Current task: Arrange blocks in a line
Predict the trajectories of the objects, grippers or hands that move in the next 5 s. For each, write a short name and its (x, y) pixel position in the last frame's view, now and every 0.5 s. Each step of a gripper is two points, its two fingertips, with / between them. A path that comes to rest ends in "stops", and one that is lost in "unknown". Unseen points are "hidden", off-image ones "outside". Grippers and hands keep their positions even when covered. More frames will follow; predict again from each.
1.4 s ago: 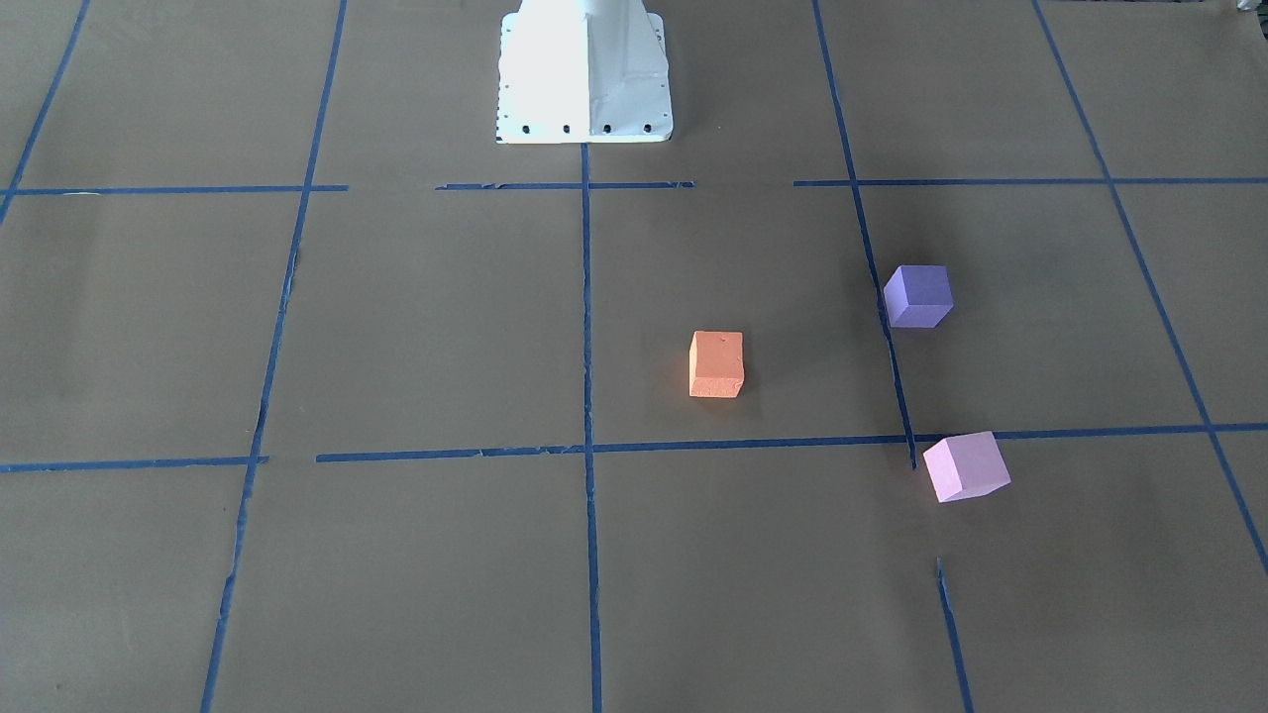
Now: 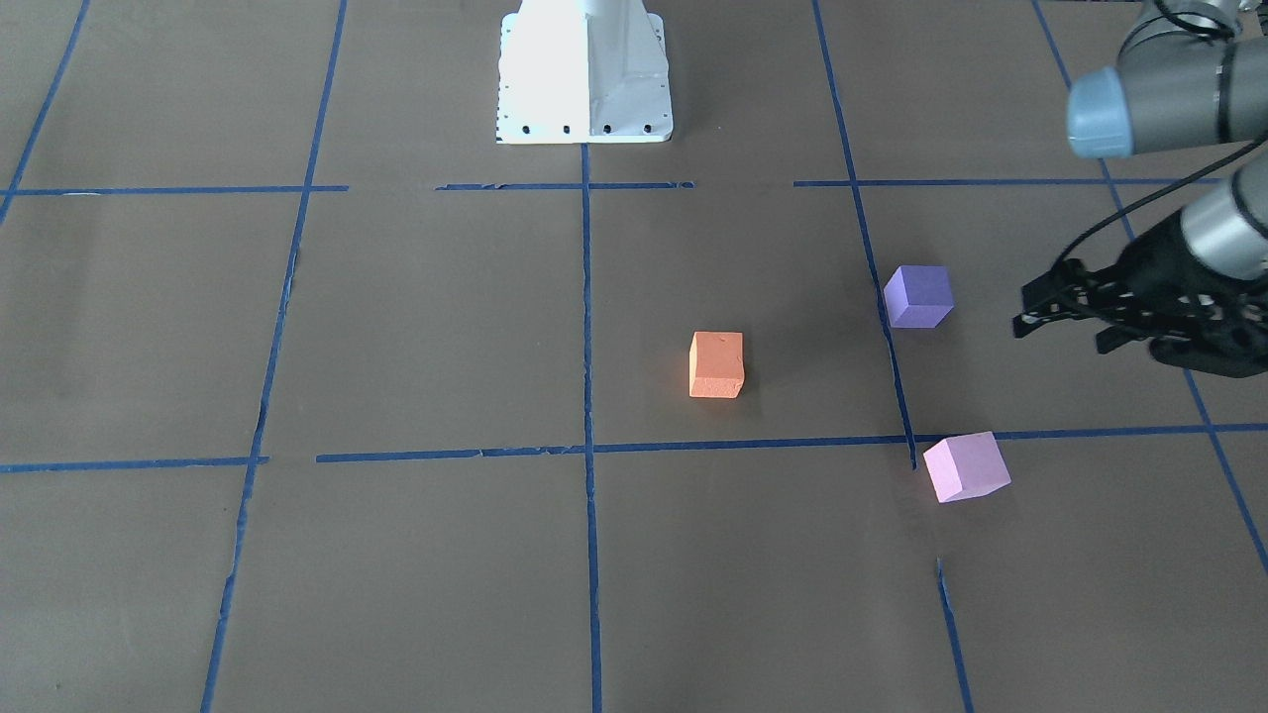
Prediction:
orange block: (715, 364) (715, 364) (715, 364) (715, 364) (752, 367) (829, 372) (905, 376) (936, 376) stops
robot's left gripper: (1095, 347)/(1016, 330) (818, 359)/(745, 356) (741, 373)/(670, 372) (745, 377)/(676, 378) (738, 369)/(673, 368) (768, 372)/(728, 370) (917, 382)/(877, 380) (954, 382)/(915, 381) (978, 383)/(916, 382) (1182, 387)/(1094, 384) outside

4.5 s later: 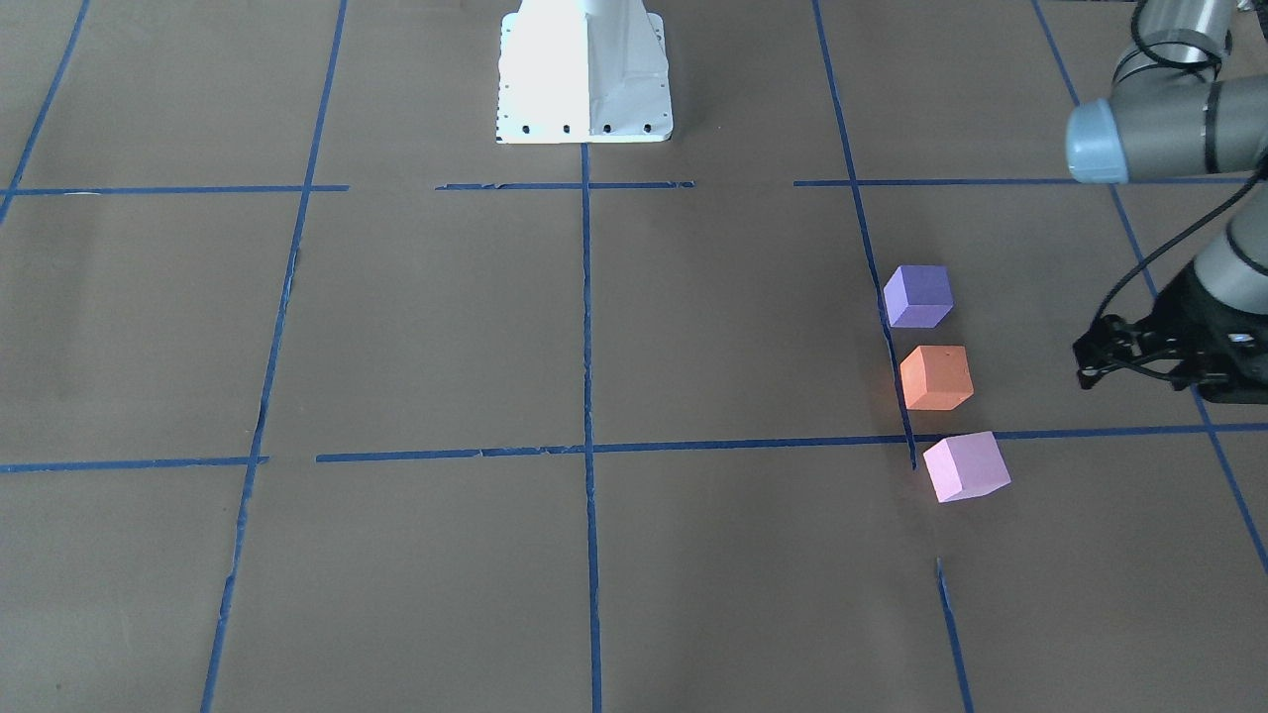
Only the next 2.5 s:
robot's left gripper: (1163, 388)/(1077, 386) outside outside outside stops

